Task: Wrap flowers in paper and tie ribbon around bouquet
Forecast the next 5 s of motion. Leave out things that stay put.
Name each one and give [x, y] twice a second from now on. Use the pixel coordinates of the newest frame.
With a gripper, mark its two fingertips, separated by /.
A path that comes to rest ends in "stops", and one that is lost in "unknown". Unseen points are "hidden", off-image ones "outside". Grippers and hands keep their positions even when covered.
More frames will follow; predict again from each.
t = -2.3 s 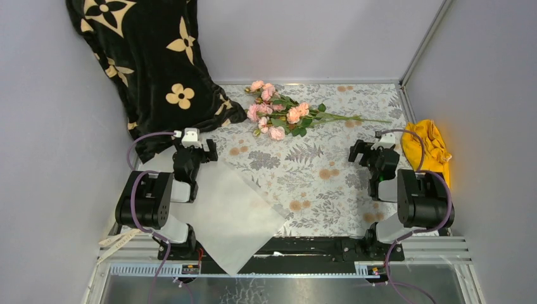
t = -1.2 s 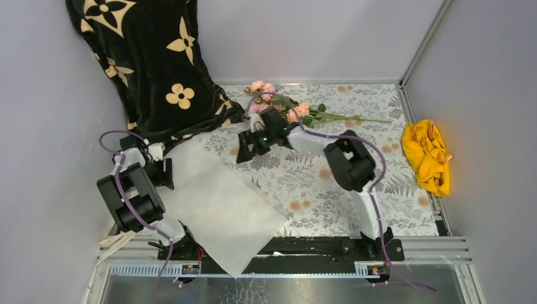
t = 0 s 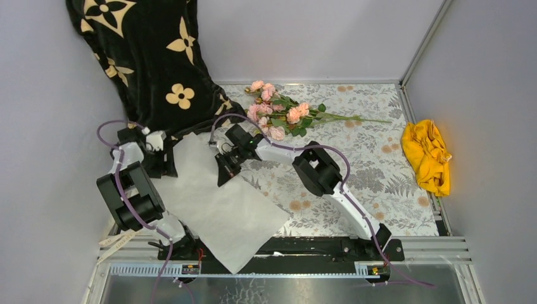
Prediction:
white wrapping paper: [218, 202] [242, 175] [253, 164] [253, 163] [254, 162] [256, 161] [255, 158] [244, 164] [247, 165] stops
pale pink rose stem: [294, 125] [294, 125] [294, 125] [294, 125] [294, 125] [294, 125] [294, 125] [294, 125] [293, 125] [293, 123] [299, 109]
peach rose stem: [315, 114] [315, 114] [315, 114] [315, 114] [315, 114] [315, 114] [315, 114] [315, 114] [315, 114] [316, 112] [319, 97]
pink rose stem: [275, 113] [275, 113] [275, 113] [275, 113] [275, 113] [275, 113] [275, 113] [275, 113] [275, 113] [276, 111] [281, 102]
robot's left gripper: [162, 175]/[177, 174] [195, 103]/[212, 109] [231, 90]/[249, 91] [243, 91]/[244, 91] [240, 95]/[246, 95] [241, 75]/[263, 76] [243, 81]/[254, 81] [236, 96]/[236, 96] [206, 107]/[206, 107] [194, 100]/[194, 100] [193, 109]/[193, 109]
robot's right gripper: [219, 185]/[219, 185] [248, 145]/[248, 145] [260, 143]/[260, 143] [260, 143]/[260, 143] [261, 144]/[261, 144] [262, 144]/[262, 144] [263, 141]/[263, 141] [256, 156]/[268, 138] [287, 142]/[300, 131] [297, 141]/[298, 141] [287, 117]/[287, 117]

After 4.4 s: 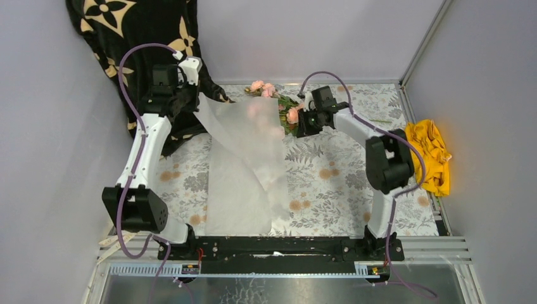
white wrapping paper: [247, 165] [247, 168] [247, 171] [249, 172] [247, 172] [244, 171] [241, 171] [247, 168] [259, 168] [260, 170] [257, 162]
pale pink rose stem: [292, 125] [298, 111] [305, 98] stops
peach rose stem: [315, 114] [318, 99] [321, 84] stops
pink rose stem: [275, 113] [280, 103] [285, 94] stops
pink multi-bloom rose stem: [279, 98] [281, 90] [284, 82] stops
robot's left gripper: [198, 101]/[198, 101] [191, 109]/[191, 109] [217, 115]/[217, 115] [218, 112]/[218, 112] [217, 118]/[217, 118] [210, 104]/[210, 104] [246, 87]/[246, 87] [246, 100]/[246, 100] [244, 112]/[244, 112] [243, 112]/[243, 112] [230, 87]/[230, 87]
robot's right gripper: [297, 137]/[299, 136] [286, 125]/[286, 125] [313, 100]/[317, 101] [289, 120]/[298, 123] [271, 133]/[280, 136] [263, 136]/[275, 138] [284, 126]/[299, 117] [287, 123]/[292, 99] [290, 115]/[296, 90] [286, 115]/[289, 93] [288, 121]/[288, 121]

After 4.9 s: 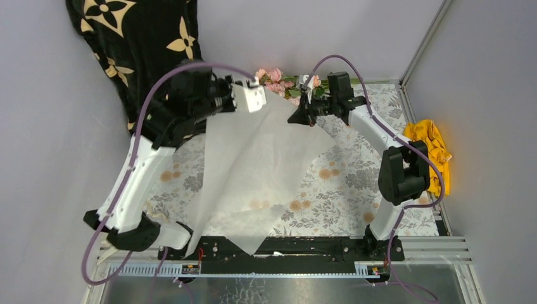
white wrapping paper: [256, 165] [262, 137] [263, 141] [263, 146] [262, 147] [266, 143] [272, 131] [274, 128] [263, 141] [243, 159] [238, 168]
robot's left gripper: [231, 87]/[231, 87] [208, 55]/[222, 76] [199, 94]/[217, 111] [239, 170]/[246, 191] [258, 158]/[273, 172] [253, 145]/[253, 145] [217, 115]/[217, 115] [201, 131]/[201, 131] [204, 111]/[204, 111] [184, 134]/[184, 134] [185, 136]/[185, 136]
robot's right gripper: [288, 121]/[288, 121] [288, 104]/[288, 104] [297, 111]/[297, 111] [300, 113]/[300, 113] [301, 117]/[301, 117] [304, 116]/[304, 116] [310, 109]/[310, 109] [319, 110]/[319, 110] [291, 91]/[291, 91] [299, 90]/[308, 90] [307, 92]/[315, 94]

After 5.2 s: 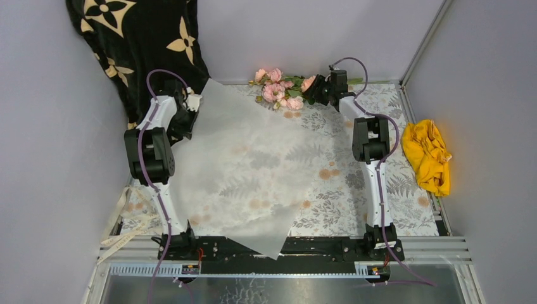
white wrapping paper: [238, 169] [246, 164] [261, 174] [268, 185] [269, 189] stops
pale pink rose stem: [305, 97] [301, 97] [315, 89] [317, 91] [314, 94] [312, 95] [307, 108] [304, 114] [303, 112] [306, 95] [274, 123]
peach rose stem: [321, 84] [319, 83] [338, 66] [344, 71] [341, 85] [333, 100] [322, 120] [319, 126] stops
robot's left gripper: [190, 137]/[190, 137] [196, 137]/[196, 137] [219, 135]/[219, 135] [228, 108]/[243, 120] [287, 103]/[298, 117] [294, 106]/[294, 106] [286, 109]/[286, 109] [278, 116]/[278, 116] [279, 115]/[279, 115] [253, 98]/[269, 109] [182, 131]/[202, 133]
robot's right gripper: [303, 95]/[312, 99] [300, 95]/[300, 95] [318, 87]/[318, 87] [329, 79]/[329, 79] [316, 91]/[316, 91] [309, 105]/[309, 105] [300, 111]/[313, 112] [304, 127]/[315, 121] [297, 121]/[303, 116] [312, 105]/[312, 105] [260, 140]/[260, 140]

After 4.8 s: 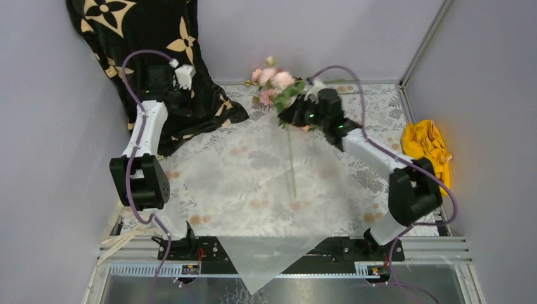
pale pink rose stem: [284, 107] [254, 154] stops
peach rose stem: [317, 124] [317, 124] [317, 124] [327, 122] [311, 127] [268, 147] [264, 159] stops
pink rose stem: [285, 94] [285, 94] [285, 94] [285, 94] [285, 94] [285, 94] [285, 94] [285, 94] [292, 90] [302, 84] [308, 87]
robot's left gripper: [184, 108]/[205, 112] [183, 135]/[203, 138] [186, 138]/[206, 141] [187, 141]/[206, 144] [186, 140]/[206, 143] [187, 140]/[206, 143] [185, 139]/[205, 142] [182, 142]/[202, 144] [182, 142]/[202, 145] [182, 141]/[202, 144] [180, 138]/[201, 141]
robot's right gripper: [280, 115]/[280, 115] [253, 149]/[266, 149] [314, 120]/[332, 112] [325, 124]/[330, 121] [335, 111]/[335, 111] [264, 151]/[280, 151] [278, 108]/[292, 94] [291, 104]/[304, 90] [276, 100]/[286, 88] [285, 98]/[285, 98] [309, 68]/[309, 68]

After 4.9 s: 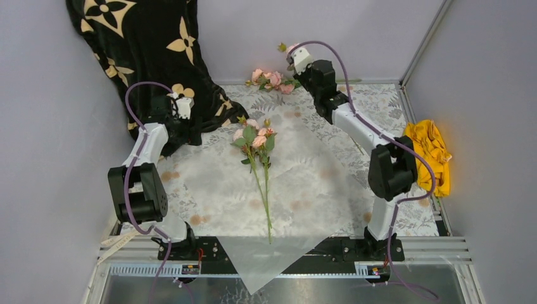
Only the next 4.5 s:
pink rose stem: [310, 80] [289, 136] [280, 158] [280, 156] stops
pink multi-bloom rose stem: [284, 81] [284, 81] [284, 81] [284, 81] [284, 81] [284, 81] [285, 81] [287, 82] [290, 75] [273, 88]
robot's left gripper: [180, 139]/[201, 142] [182, 136]/[202, 140] [184, 138]/[204, 141] [183, 138]/[203, 141] [183, 139]/[203, 143] [185, 142]/[204, 144] [185, 142]/[205, 144] [185, 140]/[204, 142] [186, 132]/[205, 135] [235, 85]/[251, 101]
robot's right gripper: [306, 70]/[306, 70] [280, 102]/[280, 102] [269, 142]/[269, 142] [264, 116]/[282, 116] [307, 74]/[313, 82] [308, 73]/[310, 82] [307, 78]/[307, 83] [311, 79]/[311, 79] [318, 60]/[318, 60] [275, 77]/[275, 77]

